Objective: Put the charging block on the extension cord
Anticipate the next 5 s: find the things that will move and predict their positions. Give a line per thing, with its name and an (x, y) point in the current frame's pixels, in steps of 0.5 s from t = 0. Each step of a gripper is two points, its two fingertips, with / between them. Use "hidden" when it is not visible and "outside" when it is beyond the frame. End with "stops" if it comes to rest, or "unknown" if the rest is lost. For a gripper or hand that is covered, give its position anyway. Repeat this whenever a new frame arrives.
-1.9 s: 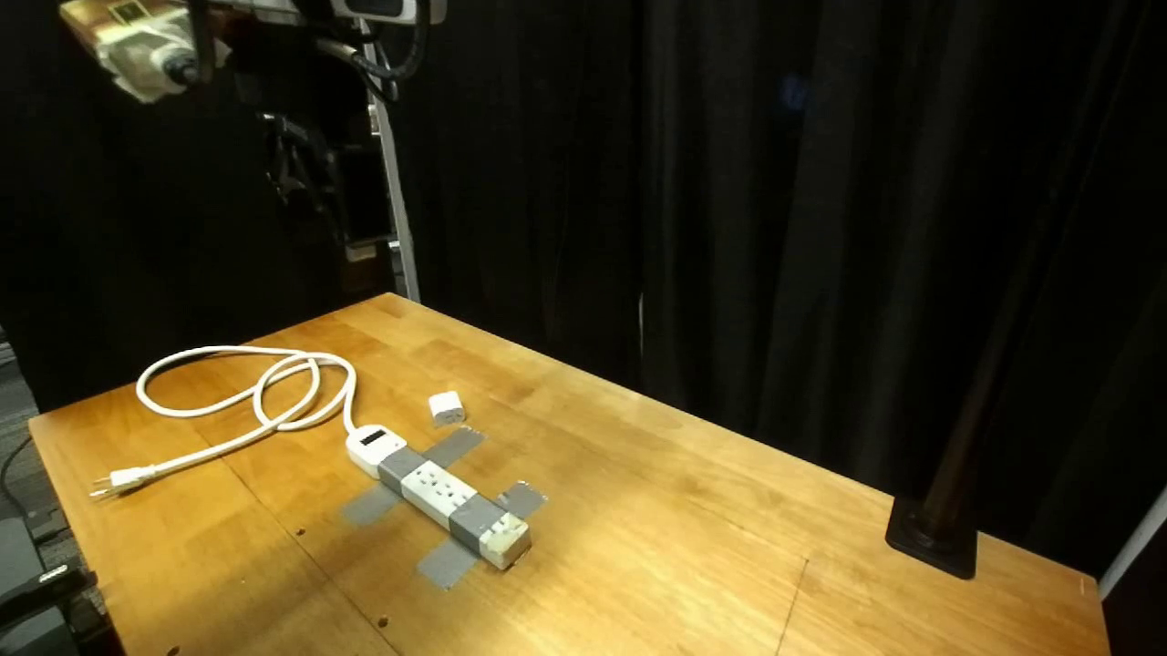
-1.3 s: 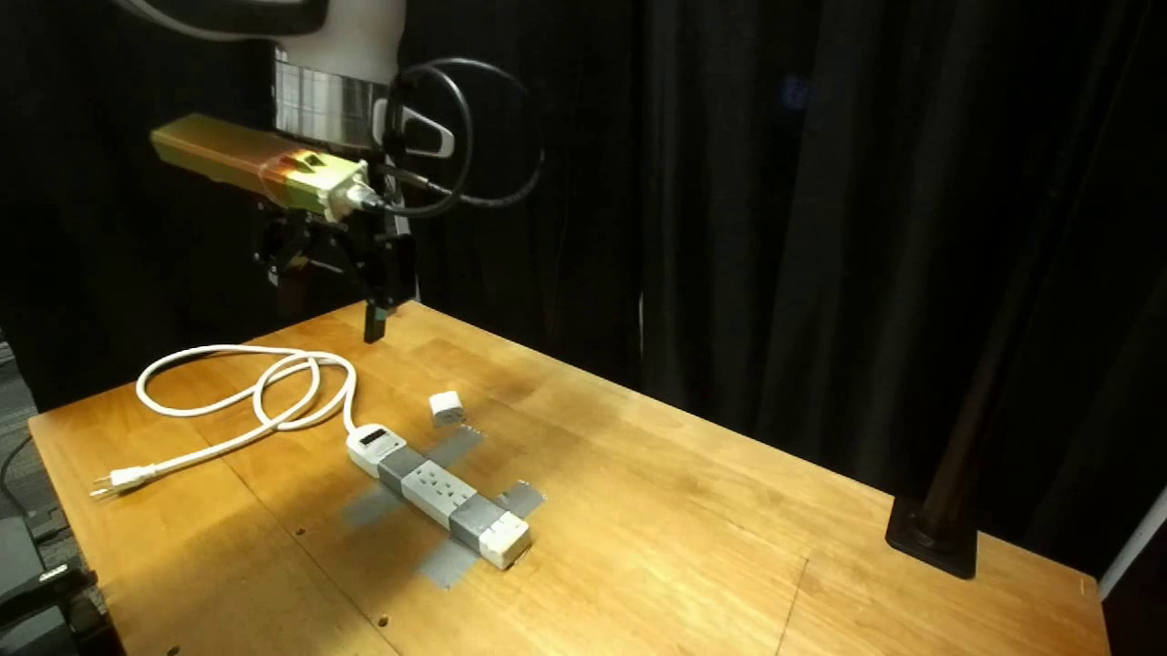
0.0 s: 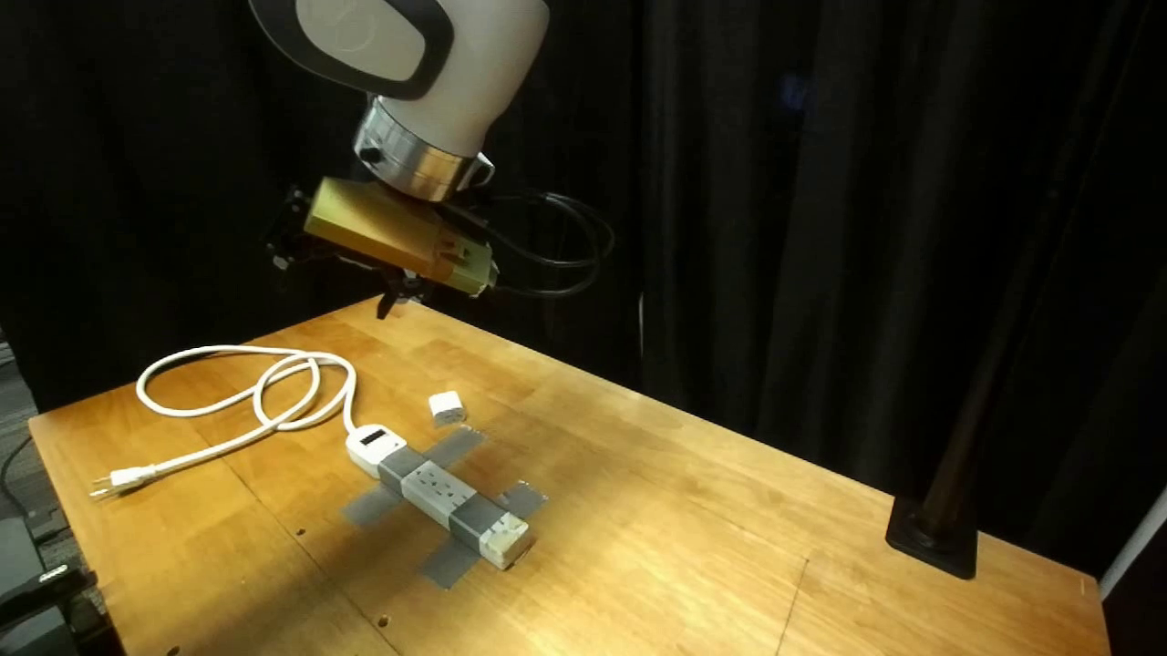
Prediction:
white charging block: (447, 408) (447, 408) (447, 408) (447, 408) hidden hidden hidden hidden (470, 403) stops
gripper: (377, 316)/(287, 290) (396, 321)/(309, 304) (452, 341)/(378, 351) (470, 339)/(405, 355) (473, 364)/(410, 380) (472, 392)/(410, 408) (470, 398)/(409, 414) (456, 411)/(423, 421) (469, 407)/(438, 419) (472, 393)/(441, 412) (452, 448)/(416, 466)

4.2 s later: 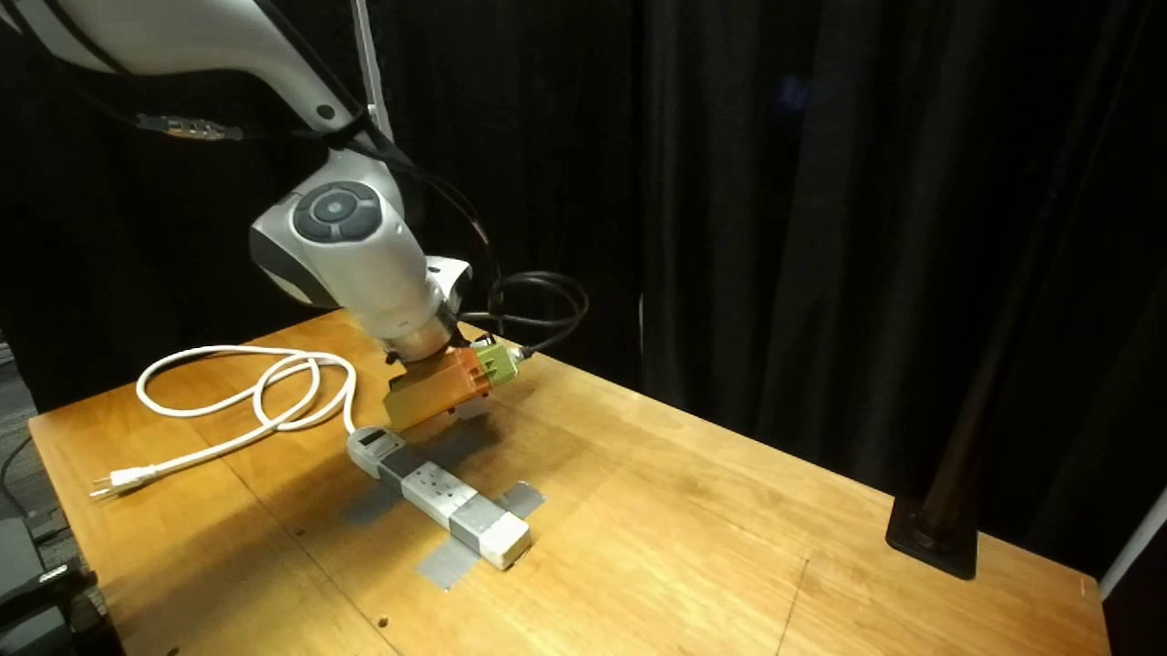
gripper: (481, 392)/(452, 408) (454, 440)/(420, 459) (447, 424)/(411, 440) (456, 324)/(431, 336) (448, 322)/(421, 337) (471, 365)/(405, 387) (476, 346)/(411, 355) (479, 350)/(418, 362) (504, 346)/(446, 369) (509, 310)/(458, 349) (512, 296)/(469, 344)

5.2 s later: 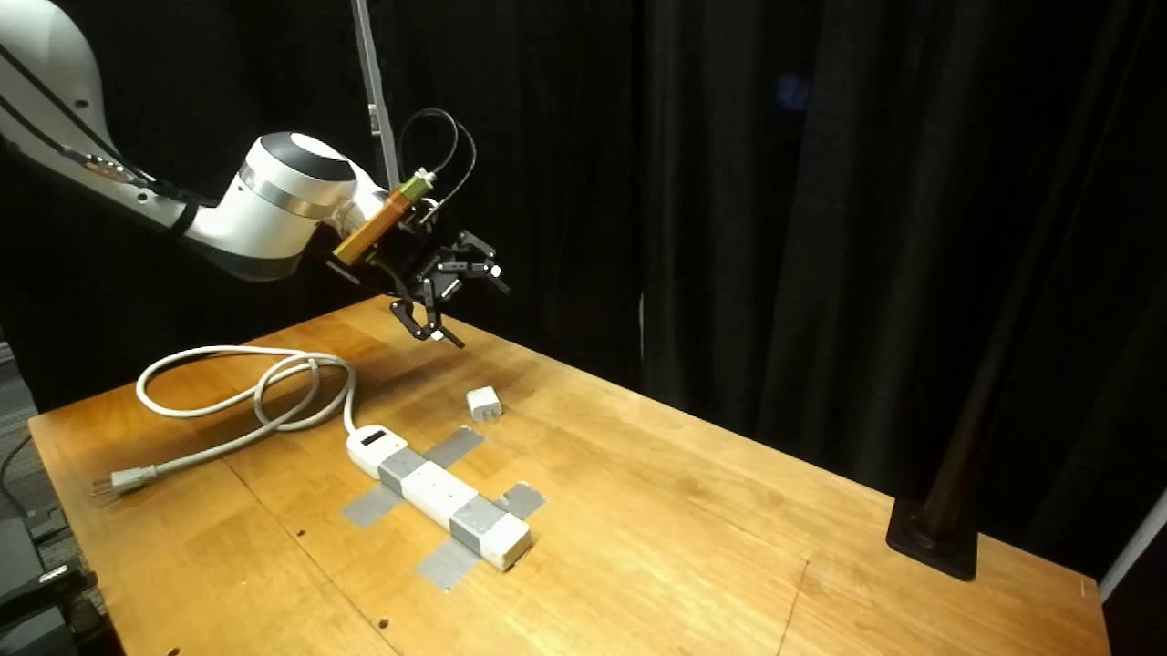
white charging block: (483, 403) (483, 403) (483, 403) (483, 403) (483, 403) (481, 403) (483, 403) (497, 406) (519, 393) (538, 353) (551, 322)
gripper: (510, 292)/(467, 341) (498, 316)/(446, 358) (512, 346)/(459, 379) (509, 377)/(455, 405) (508, 384)/(455, 411) (501, 394)/(465, 413) (505, 393)/(468, 412) (513, 399)/(486, 414) (539, 394)/(511, 409) (555, 347)/(529, 360) (573, 323)/(546, 331)

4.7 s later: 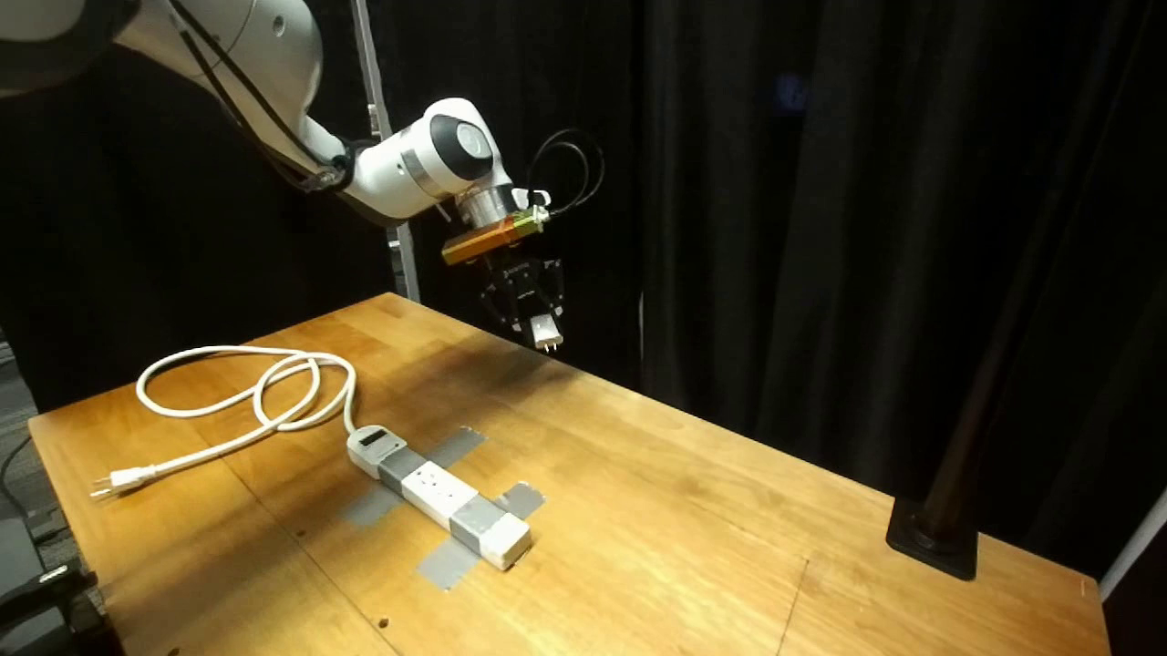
white charging block: (545, 332) (556, 313) (535, 324) (470, 378) (437, 406) (432, 412) (427, 422) hidden hidden (433, 446) (436, 452)
gripper: (564, 331)/(537, 342) (582, 317)/(554, 322) (559, 314)/(529, 318) (466, 371)/(431, 376) (459, 408)/(420, 425) (453, 400)/(415, 419) (448, 425)/(408, 440) (434, 440)/(393, 446) (440, 416)/(402, 420) (454, 461)/(416, 474) (441, 445)/(405, 462)

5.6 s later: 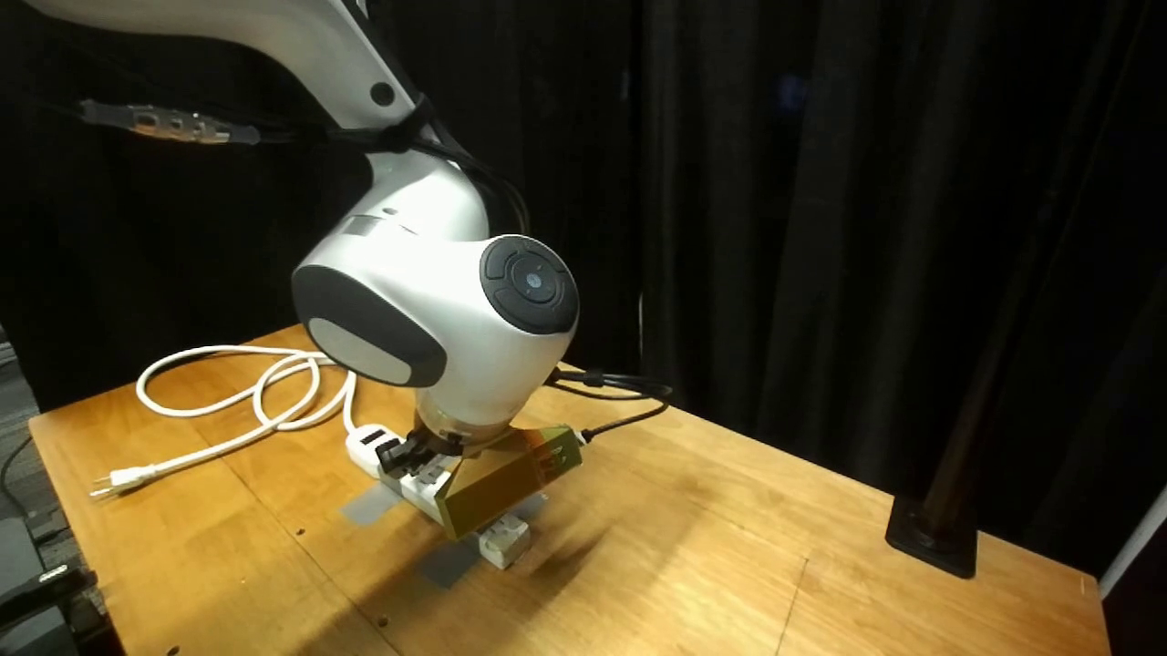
gripper: (447, 454)/(411, 472) (445, 461)/(408, 479) (437, 466)/(399, 483) (437, 461)/(401, 480) (439, 459)/(403, 480) (446, 471)/(408, 490) (449, 488)/(412, 505) stops

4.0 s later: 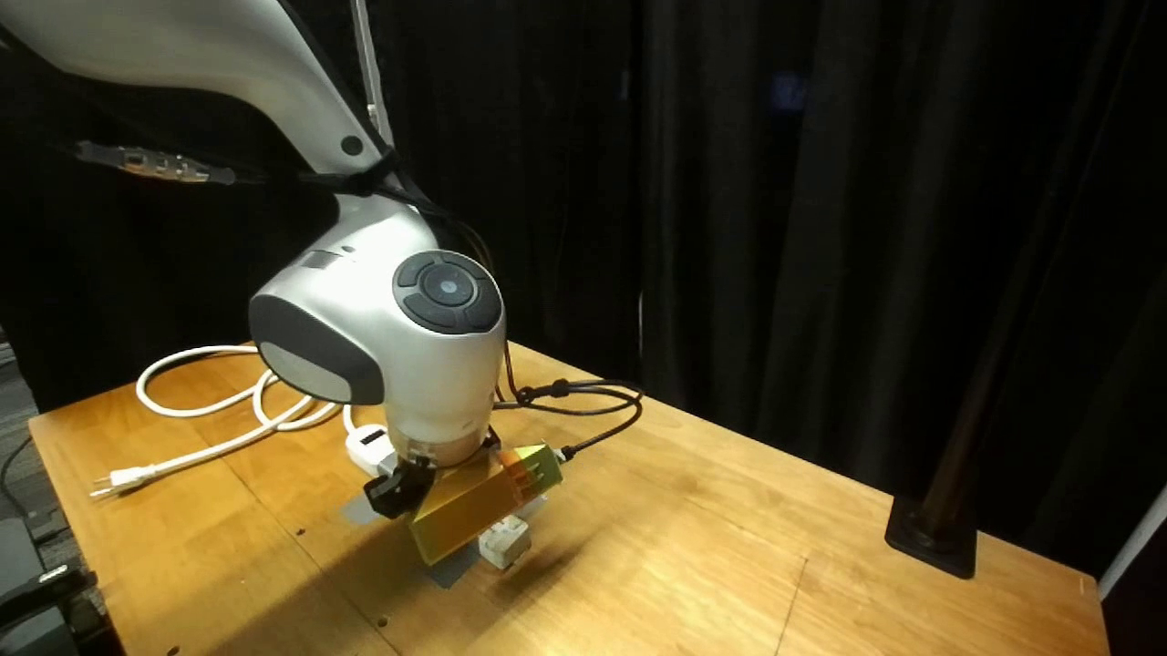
gripper: (449, 491)/(413, 512) (448, 489)/(413, 512) (449, 490)/(415, 513) (452, 476)/(420, 502) (485, 393)/(442, 436) (483, 388)/(435, 432) (455, 443)/(438, 454) (430, 414)/(416, 420) (411, 425)/(401, 429) (415, 436)/(406, 440) (425, 442)/(416, 447)

